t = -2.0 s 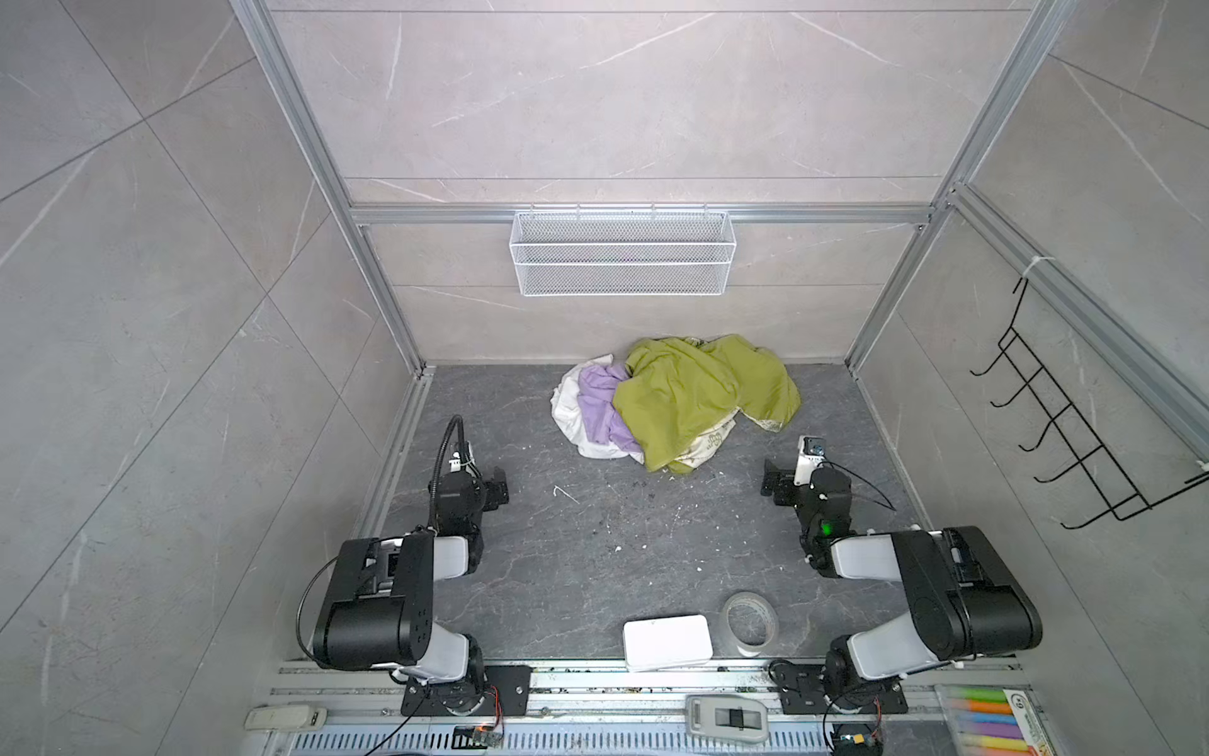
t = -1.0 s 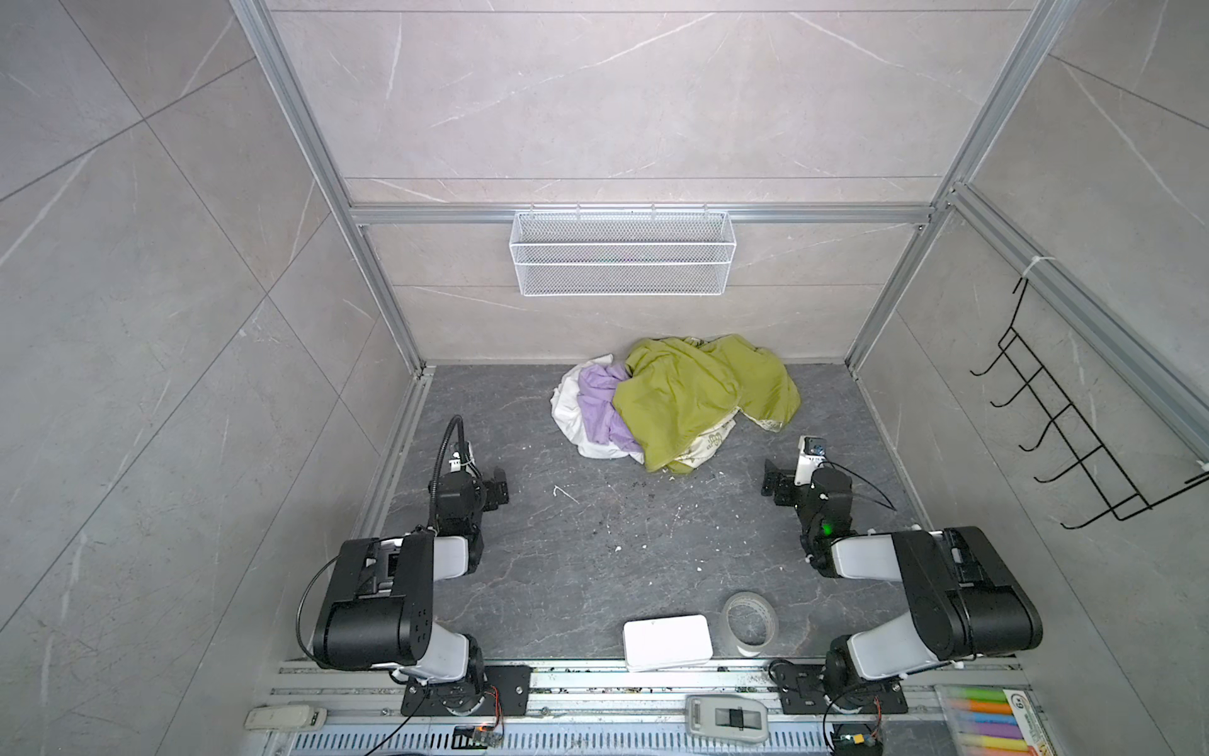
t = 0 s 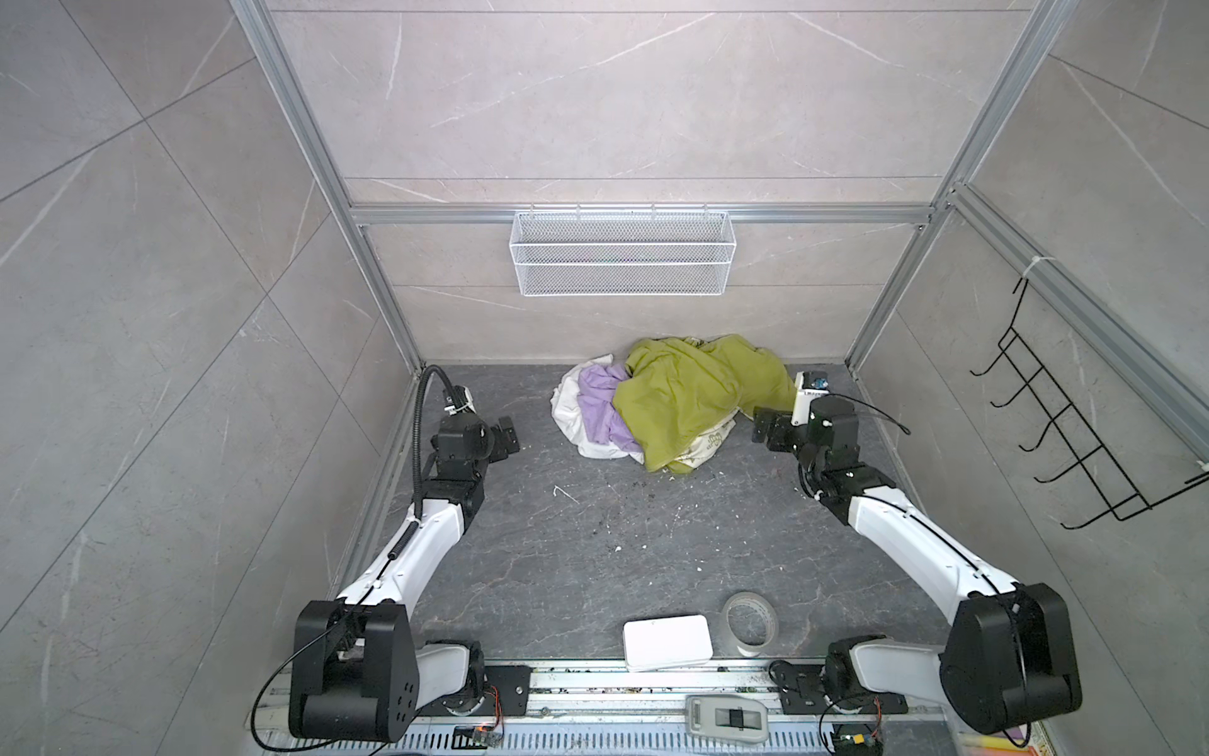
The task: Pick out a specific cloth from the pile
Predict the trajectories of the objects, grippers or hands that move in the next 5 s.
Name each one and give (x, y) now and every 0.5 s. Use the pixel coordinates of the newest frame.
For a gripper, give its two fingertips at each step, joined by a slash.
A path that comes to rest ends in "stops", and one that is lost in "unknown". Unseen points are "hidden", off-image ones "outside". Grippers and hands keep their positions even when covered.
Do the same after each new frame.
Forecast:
left gripper: (467, 412)/(512, 423) (536, 393)/(559, 412) (566, 366)/(583, 385) (576, 354)/(592, 373) (578, 356)/(593, 374) (578, 367)/(591, 384) (583, 372)/(590, 380) (588, 369)/(591, 374) (596, 361)/(598, 365) (602, 354)/(604, 358) (606, 348)/(608, 352)
right gripper: (756, 410)/(801, 403) (676, 425)/(695, 401) (650, 420)/(667, 394) (630, 416)/(646, 391) stops

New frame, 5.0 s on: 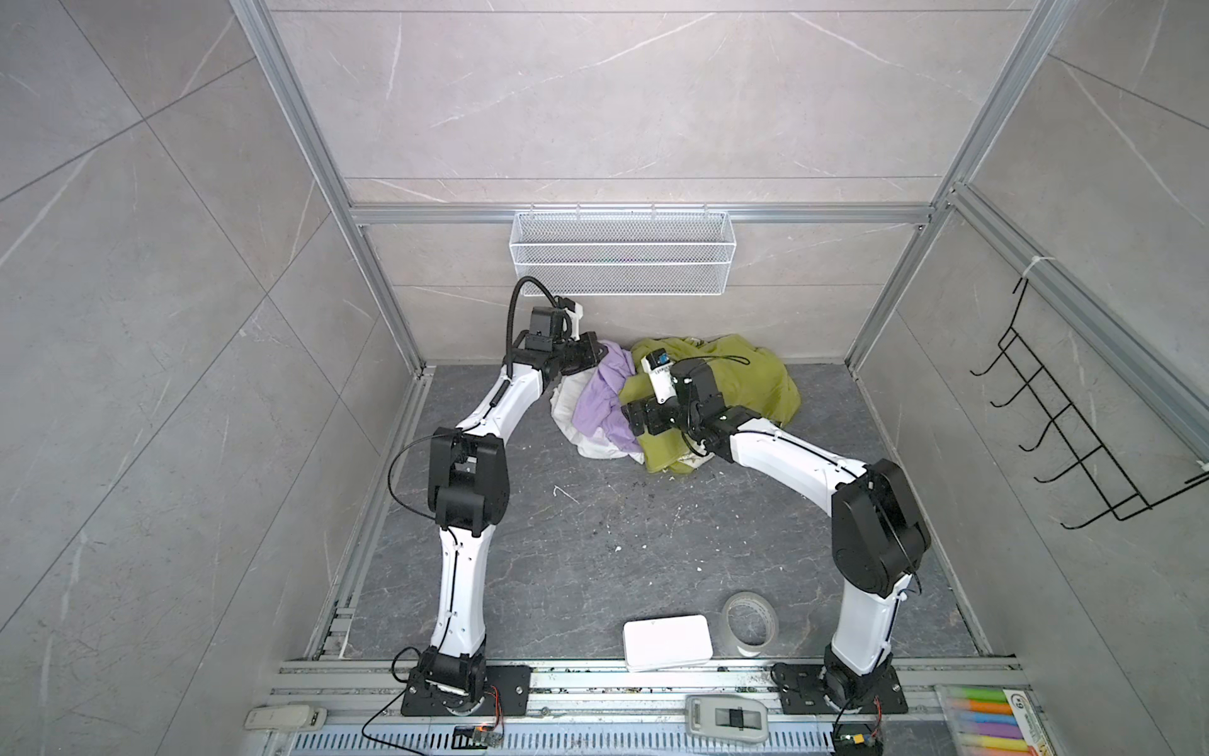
purple cloth: (608, 399) (608, 393) (610, 387) (614, 383) (616, 378) (616, 374) (618, 370) (618, 359) (619, 356) stops
left gripper: (606, 348)/(608, 352) (618, 340)/(618, 344) (622, 331)/(622, 336) (625, 321)/(625, 326) (625, 310)/(625, 315) (627, 306)/(627, 311) (631, 298)/(631, 304) (630, 290)/(630, 295) (632, 286)/(632, 291) stops
right gripper: (623, 414)/(638, 389) (625, 410)/(640, 386) (631, 410)/(646, 386) (637, 408)/(652, 385) (641, 402)/(656, 380) (642, 401)/(657, 378) (642, 399)/(657, 376) (641, 400)/(656, 379) (637, 406)/(653, 385) (625, 402)/(643, 382) (625, 381)/(639, 368)

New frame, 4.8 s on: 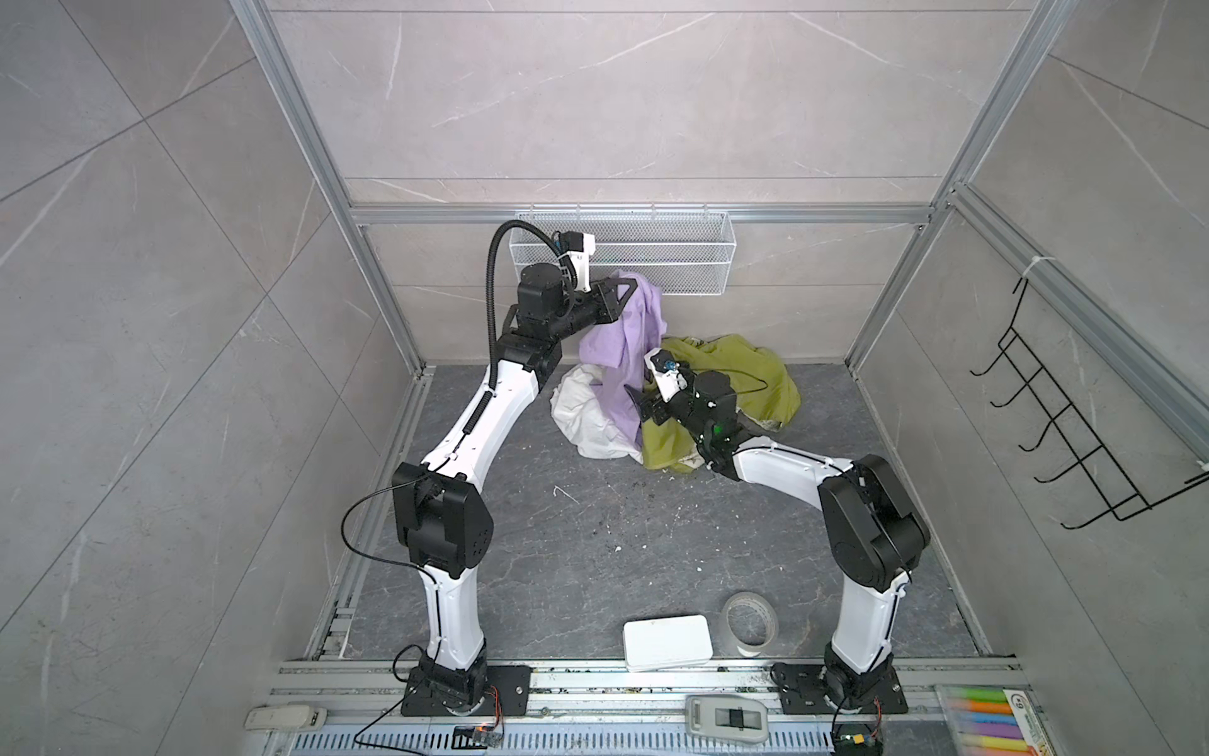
purple cloth: (622, 348) (622, 346) (623, 344) (626, 343) (627, 341) (625, 341) (621, 343) (620, 347) (618, 344) (616, 363) (615, 405)
left gripper: (637, 280)/(637, 285) (638, 278)/(638, 283) (638, 278)/(638, 283) (637, 277)/(637, 282) (637, 275)/(637, 280) (637, 273)/(637, 279) (635, 268)/(635, 273) (633, 264)/(633, 269) (629, 257)/(629, 263) (620, 266)/(620, 272) (612, 310)/(612, 316)
right gripper: (623, 387)/(640, 370) (627, 372)/(637, 365) (627, 368)/(633, 363) (628, 363)/(633, 359) (629, 356)/(633, 353) (628, 348)/(632, 344) (627, 339)/(631, 335) (626, 329)/(629, 325) (624, 323)/(627, 320) (623, 319)/(627, 316) (622, 370)/(626, 366)

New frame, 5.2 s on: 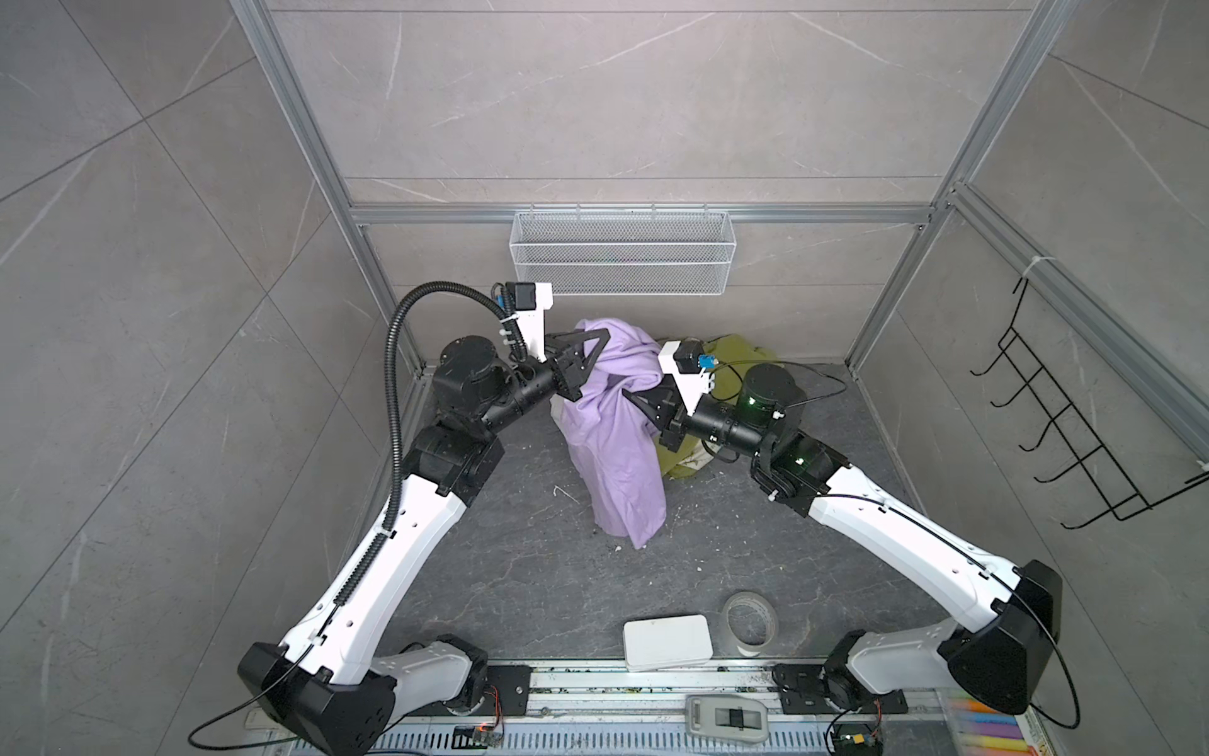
purple cloth: (614, 425) (611, 462) (592, 487) (565, 508) (569, 526) (571, 537) (575, 550) (579, 560) stops
left gripper: (608, 331)/(608, 336) (596, 370)/(596, 378) (577, 396)/(577, 404) (557, 418)/(557, 426) (555, 447)/(555, 454) (555, 467)/(555, 474) (554, 497)/(554, 505) (555, 529)/(555, 536) (557, 546)/(557, 553) (555, 556)/(555, 564) (553, 559)/(553, 567)
right gripper: (622, 393)/(625, 389) (617, 440)/(620, 436) (592, 466)/(594, 462) (558, 484)/(560, 480) (568, 508)/(570, 504) (582, 528)/(584, 524) (598, 538)/(600, 534) (615, 544)/(617, 540) (625, 545)/(627, 542) (635, 552)/(637, 549) (636, 556)/(638, 552)

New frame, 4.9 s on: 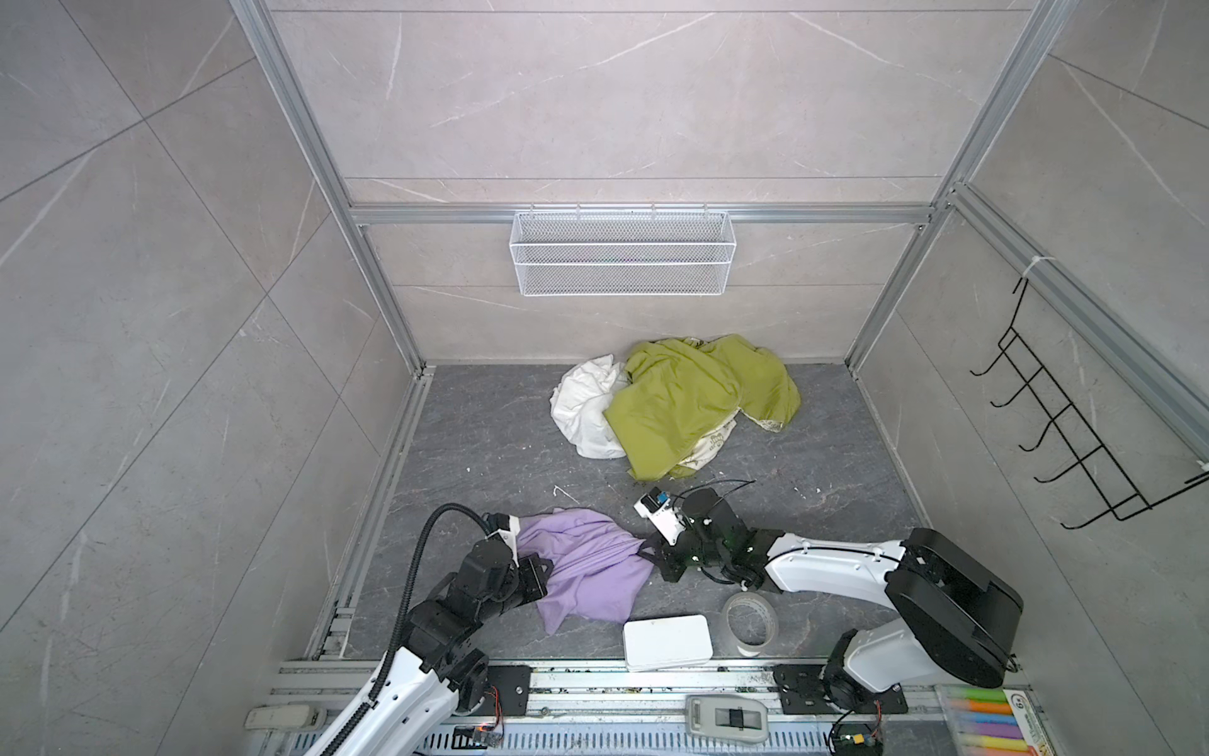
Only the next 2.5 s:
left gripper: (553, 559)/(553, 567) (551, 558)/(554, 568) (546, 542)/(555, 557) (526, 511)/(551, 526) (493, 491)/(532, 502) (472, 484)/(521, 490)
right gripper: (637, 556)/(638, 552) (635, 558)/(640, 549) (640, 546)/(655, 528) (668, 506)/(698, 492) (736, 484)/(791, 478) (763, 484)/(826, 482)

